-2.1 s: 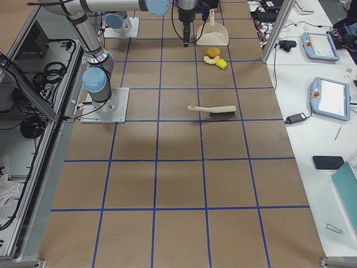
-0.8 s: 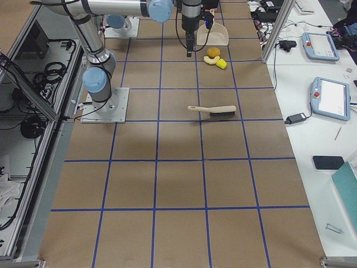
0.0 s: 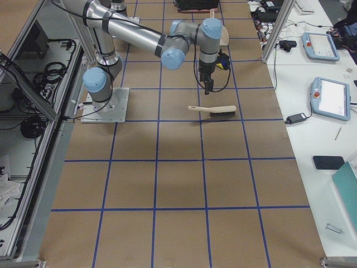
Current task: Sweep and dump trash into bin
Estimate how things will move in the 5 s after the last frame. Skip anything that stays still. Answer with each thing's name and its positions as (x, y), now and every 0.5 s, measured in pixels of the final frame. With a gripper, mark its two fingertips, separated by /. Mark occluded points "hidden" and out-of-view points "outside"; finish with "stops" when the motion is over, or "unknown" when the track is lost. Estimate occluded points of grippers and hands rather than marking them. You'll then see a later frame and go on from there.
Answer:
beige hand brush with black bristles: (216, 111) (216, 111) (216, 111) (216, 111) (216, 111) (216, 111) (216, 110) (219, 106) (221, 96) (221, 81) (220, 71)
robot's left gripper: outside outside (216, 8)/(205, 8) (218, 14)/(206, 14) (218, 17)/(206, 17) (216, 18)/(206, 18) (213, 19)/(209, 19) stops
robot's right gripper: (202, 83)/(206, 95) (201, 95)/(206, 106) (200, 101)/(203, 113) (198, 104)/(200, 116) (196, 105)/(197, 116) (194, 106)/(195, 114) (194, 108)/(195, 112) (196, 106)/(197, 110) (200, 93)/(200, 97) (201, 78)/(200, 81) (200, 68)/(200, 71)

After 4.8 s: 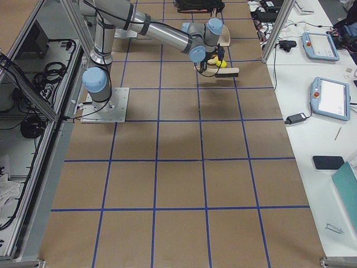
beige hand brush with black bristles: (221, 72) (218, 69) (214, 66) (214, 60) (215, 54) (215, 47) (217, 43) (220, 40) (222, 37) (222, 56) (222, 74)
beige dustpan: (214, 33) (215, 33) (215, 33) (215, 33) (215, 33) (215, 33) (215, 33) (214, 33) (214, 33) (210, 22) (207, 12)
round orange-brown bun: (214, 52) (214, 52) (214, 52) (213, 48) (211, 43) (210, 38) (209, 36) (207, 35) (206, 34) hidden hidden
pale curved peel piece: (211, 60) (211, 60) (211, 59) (210, 55) (210, 49) (209, 43) (209, 41) (209, 40) (209, 39) hidden hidden
yellow sponge piece: (221, 64) (221, 63) (221, 62) (221, 56) (220, 50) (220, 44) (220, 41) (219, 40) (219, 38) hidden hidden
robot's left gripper: (216, 18)/(212, 18) (216, 18)/(212, 18) (216, 18)/(212, 18) (216, 18)/(212, 18) (216, 18)/(212, 18) (216, 18)/(212, 18) (216, 18)/(212, 18) (215, 18)/(211, 18) (215, 18)/(211, 18) (217, 10)/(213, 10) outside
robot's right gripper: (201, 70)/(201, 73) (197, 66)/(197, 69) (194, 61)/(193, 64) (193, 53)/(192, 56) (196, 45)/(194, 48) (198, 38)/(197, 41) (200, 31)/(199, 34) (200, 27)/(199, 30) (204, 28)/(203, 31) (209, 41)/(208, 44) (207, 67)/(207, 70)

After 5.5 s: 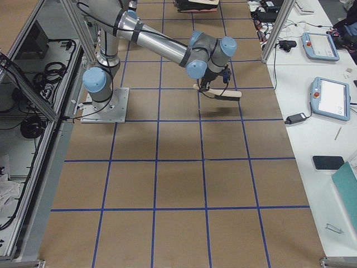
beige hand brush with black bristles: (223, 94) (219, 101) (215, 108) (217, 109) (219, 110) stops
robot's right gripper: (200, 88)/(200, 92) (195, 99)/(195, 102) (193, 104)/(193, 107) (195, 106)/(195, 109) (195, 106)/(196, 110) (197, 107)/(198, 111) (198, 108)/(198, 111) (198, 109)/(198, 113) (199, 105)/(199, 116) (204, 92)/(205, 105) (202, 73)/(203, 85)

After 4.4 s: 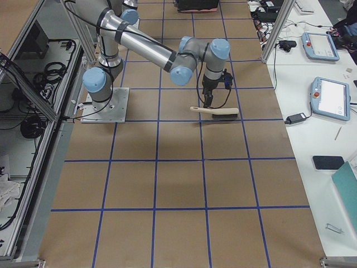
beige dustpan: hidden hidden hidden hidden (221, 6) (219, 12) (215, 22) (214, 27) (215, 28) stops
robot's left gripper: outside outside outside outside outside (222, 1)/(218, 1) (219, 12)/(215, 11) (218, 14)/(214, 14) stops
robot's right gripper: (204, 96)/(204, 108) (203, 76)/(203, 88) (201, 53)/(202, 64) (198, 50)/(201, 60) (197, 42)/(199, 54) (189, 41)/(191, 54) (188, 42)/(190, 54) (188, 42)/(189, 54) (188, 42)/(188, 54) (188, 42)/(188, 54) (188, 45)/(188, 56)

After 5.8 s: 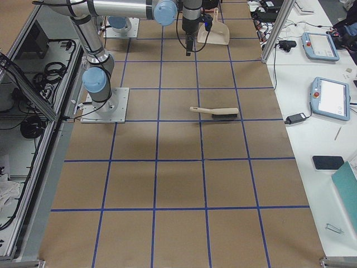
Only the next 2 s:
robot's left gripper: (221, 5)/(212, 5) outside/(208, 0) outside outside outside

